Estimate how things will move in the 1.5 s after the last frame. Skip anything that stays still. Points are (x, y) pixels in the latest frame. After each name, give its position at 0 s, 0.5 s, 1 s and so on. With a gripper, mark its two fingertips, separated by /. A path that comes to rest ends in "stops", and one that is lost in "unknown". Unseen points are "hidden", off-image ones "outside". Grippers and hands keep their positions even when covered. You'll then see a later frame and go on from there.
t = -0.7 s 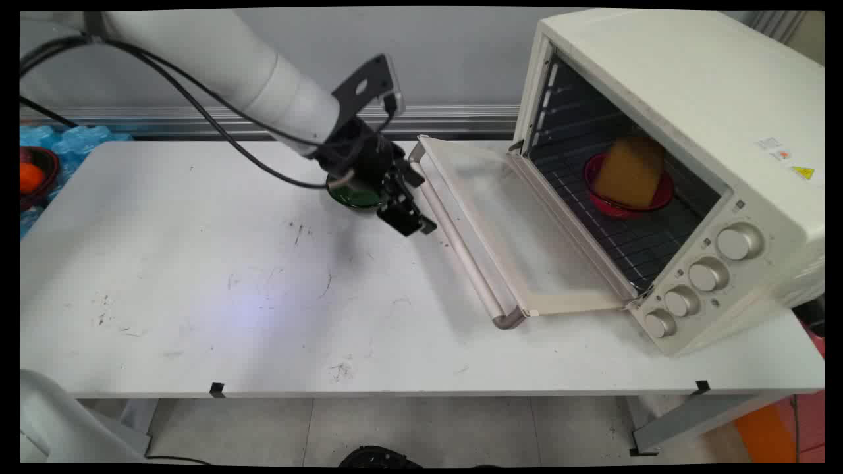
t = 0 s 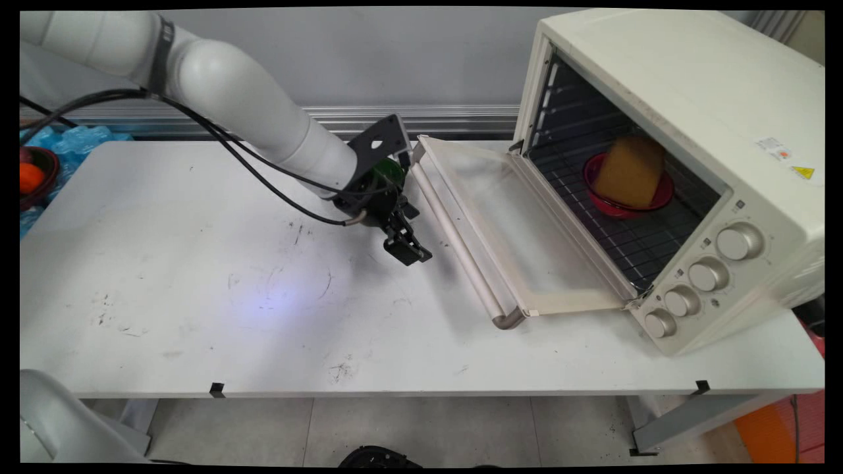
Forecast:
black robot gripper: (427, 257)/(415, 213) (434, 247)/(432, 237) (447, 243)/(444, 236) (456, 237)/(453, 230)

